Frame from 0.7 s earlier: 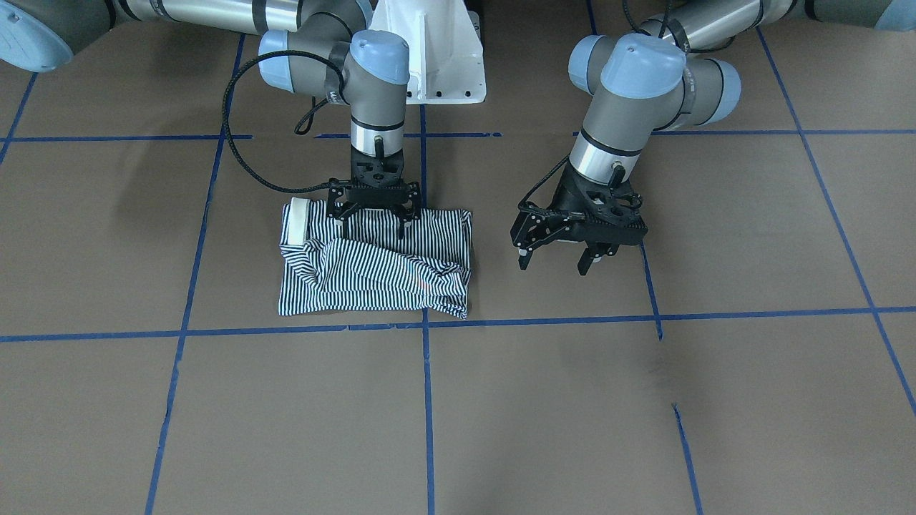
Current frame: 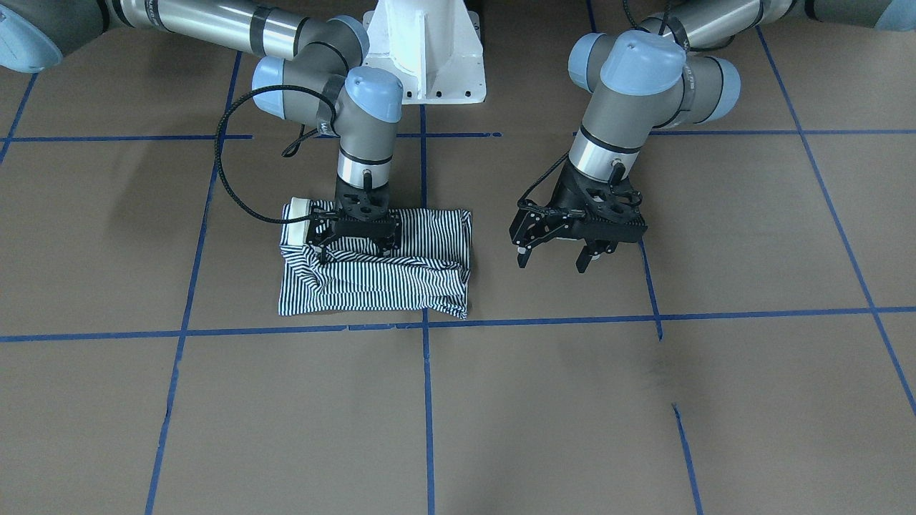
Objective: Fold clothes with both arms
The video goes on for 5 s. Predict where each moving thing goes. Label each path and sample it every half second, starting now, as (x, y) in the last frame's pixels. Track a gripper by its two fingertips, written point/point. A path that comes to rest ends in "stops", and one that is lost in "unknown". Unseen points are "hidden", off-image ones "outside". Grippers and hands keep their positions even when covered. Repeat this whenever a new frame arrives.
robot's left gripper: (577, 270)/(523, 265) (575, 269)/(521, 263) (573, 268)/(519, 262) (550, 277)/(498, 275) (505, 311)/(452, 314) (484, 314)/(433, 318) (514, 325)/(464, 329) (559, 353)/(505, 356) (600, 335)/(543, 333) (684, 298)/(622, 289) (862, 271)/(791, 255)
robot's right gripper: (376, 265)/(326, 263) (358, 326)/(303, 321) (340, 361)/(280, 358) (335, 348)/(271, 350) (308, 344)/(242, 347) (303, 344)/(237, 347) (300, 344)/(234, 348) (299, 344)/(234, 347) (290, 344)/(224, 348) (155, 350)/(79, 363) outside

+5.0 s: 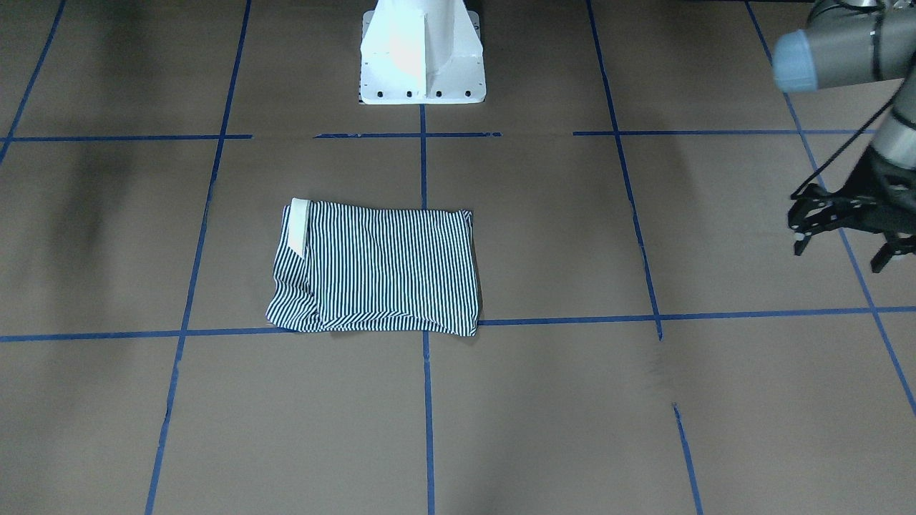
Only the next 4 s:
robot's left gripper: (866, 270)/(795, 254) outside outside outside outside/(914, 159) stops

